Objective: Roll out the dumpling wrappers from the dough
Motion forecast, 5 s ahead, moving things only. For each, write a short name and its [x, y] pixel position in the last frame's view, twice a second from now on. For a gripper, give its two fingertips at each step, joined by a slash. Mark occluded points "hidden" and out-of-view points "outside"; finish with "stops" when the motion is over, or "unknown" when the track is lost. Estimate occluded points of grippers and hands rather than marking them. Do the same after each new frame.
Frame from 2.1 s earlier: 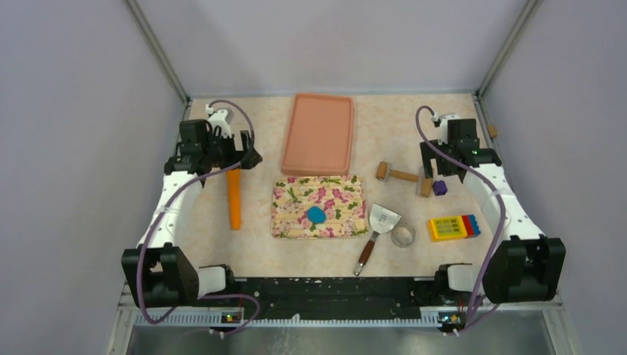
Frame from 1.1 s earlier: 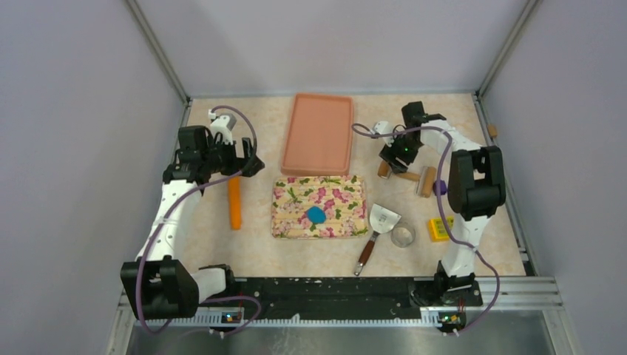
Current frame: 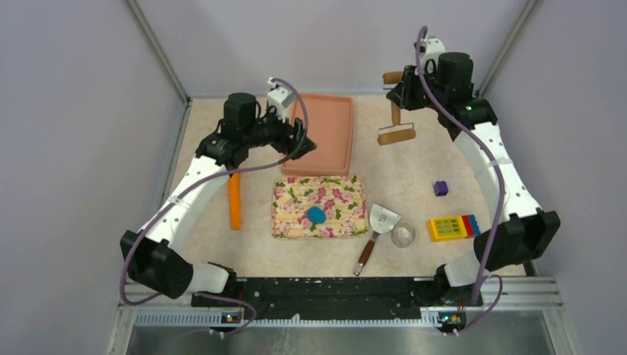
wooden double-ended roller: [396, 112] [372, 116] [371, 107] [370, 103] [369, 105] [354, 140] [343, 168] [343, 167] [347, 171] [349, 179] [345, 186]
robot's left gripper: [298, 131]/[315, 144] [346, 114]/[353, 118] [349, 123]/[353, 124] [356, 122]/[359, 124] [360, 123]/[360, 123] [327, 165]/[327, 165] [325, 176]/[325, 176] [328, 174]/[328, 174] [321, 167]/[323, 184] [280, 175]/[297, 182] [264, 193]/[281, 188]
robot's right gripper: [390, 94]/[395, 93] [367, 100]/[371, 100] [370, 89]/[375, 89] [369, 85]/[374, 85] [368, 88]/[373, 88] [375, 130]/[388, 117] [353, 171]/[352, 149] [348, 169]/[347, 157] [348, 169]/[349, 164] [350, 175]/[355, 174] [345, 181]/[350, 182]

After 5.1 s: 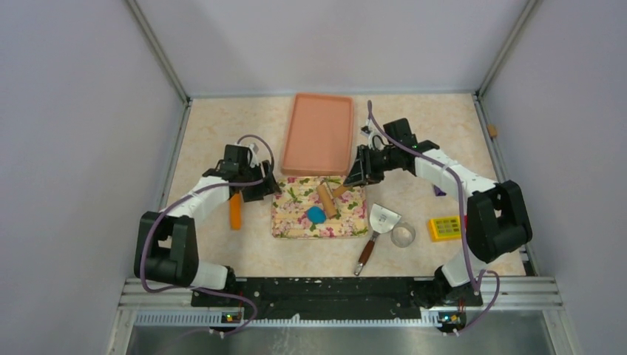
wooden double-ended roller: [345, 187] [340, 190] [339, 191] [339, 192] [336, 194] [334, 197] [328, 200] [325, 199] [322, 197] stops
robot's left gripper: [265, 197]/[281, 192] [286, 194]/[300, 191] [324, 183]/[333, 198] [334, 194]/[336, 200] [333, 197]/[335, 203] [330, 198]/[333, 204] [324, 200]/[327, 206] [320, 203]/[323, 208] [314, 206]/[318, 210] [308, 204]/[312, 209] [317, 196]/[321, 201]
robot's right gripper: [345, 184]/[349, 184] [340, 186]/[345, 187] [337, 188]/[342, 189] [336, 189]/[341, 189] [336, 193]/[342, 193] [333, 194]/[339, 194] [327, 196]/[332, 196] [322, 197]/[327, 197] [316, 199]/[321, 199] [309, 197]/[313, 195] [319, 188]/[323, 186]

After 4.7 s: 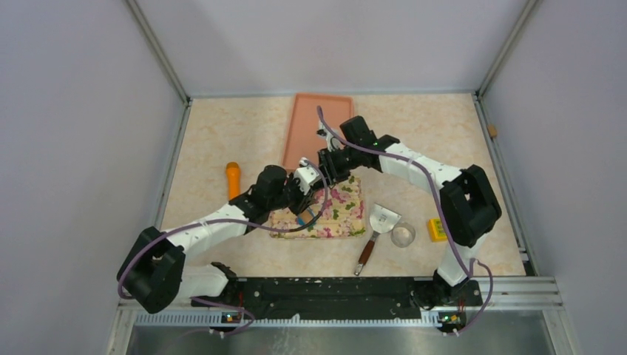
wooden double-ended roller: [318, 193] [323, 192] [329, 189] [338, 185] [339, 186] [327, 196] [329, 196] [334, 193] [338, 190] [343, 186] [346, 182]
robot's left gripper: [312, 196]/[316, 201] [319, 197]/[323, 202] [327, 194]/[330, 198] [343, 183]/[347, 188] [337, 191]/[341, 197] [323, 201]/[327, 206] [327, 200]/[330, 205] [332, 197]/[335, 202] [337, 192]/[340, 197] [343, 186]/[346, 191] [346, 186]/[349, 191]
robot's right gripper: [315, 188]/[319, 186] [321, 189]/[326, 187] [327, 186]/[332, 184] [341, 176]/[347, 174] [336, 184]/[341, 181] [324, 194]/[328, 191] [327, 193]/[332, 190] [333, 189]/[338, 187] [337, 184]/[343, 182] [343, 178]/[348, 176] [347, 178]/[352, 175]

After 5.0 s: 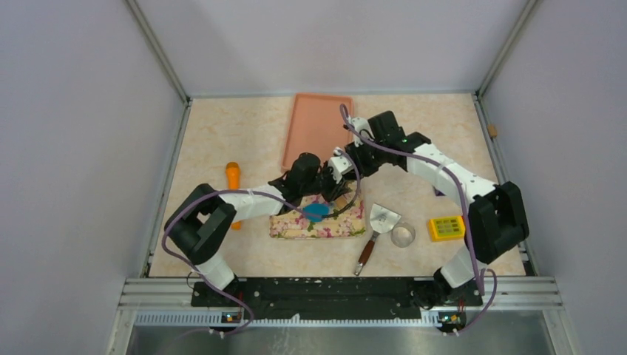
wooden double-ended roller: [346, 181] [339, 168] [332, 178] [326, 195] [323, 205] [322, 207] [313, 192] [313, 183] [322, 194] [319, 192] [317, 188]
robot's left gripper: [346, 184]/[349, 190] [308, 174]/[319, 192] [295, 182]/[306, 203] [266, 190]/[279, 189] [264, 197]/[279, 195] [265, 201]/[277, 195] [266, 199]/[277, 194] [266, 198]/[277, 193] [269, 197]/[274, 195] stops
robot's right gripper: [346, 177]/[352, 173] [330, 167]/[333, 160] [324, 189]/[321, 181] [322, 201]/[317, 194] [318, 208]/[313, 200] [322, 213]/[318, 205] [310, 195]/[307, 188] [310, 180]/[307, 172] [323, 198]/[321, 190] [319, 199]/[316, 191] [316, 189]/[314, 181]

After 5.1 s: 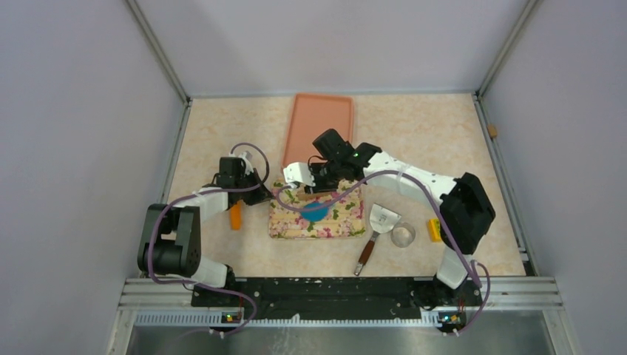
wooden double-ended roller: [316, 186] [317, 197] [313, 196] [310, 191] [310, 187] [314, 194] [317, 198] stops
robot's right gripper: [315, 190]/[313, 182] [315, 202]/[313, 194] [314, 204]/[311, 197] [307, 194]/[305, 187] [307, 189]/[306, 181] [318, 202]/[315, 195] [317, 207]/[313, 200] [317, 209]/[313, 202] [319, 212]/[315, 204] [320, 210]/[318, 202] [317, 200]/[316, 191]

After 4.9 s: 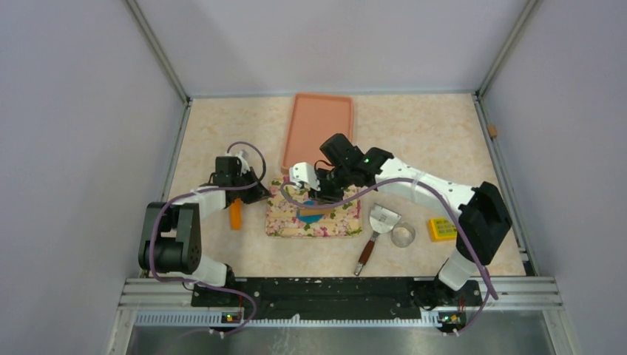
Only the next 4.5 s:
wooden double-ended roller: [320, 197] [322, 189] [323, 192] [320, 195] [312, 204] [307, 203] [312, 192] [316, 190] [319, 188] [322, 187]
robot's right gripper: [318, 202]/[317, 193] [319, 188]/[321, 181] [321, 186]/[324, 182] [320, 187]/[324, 185] [313, 196]/[316, 193] [303, 198]/[305, 194] [307, 185]/[311, 182] [317, 185]/[322, 183] [324, 178]/[330, 176] [328, 177]/[336, 173]

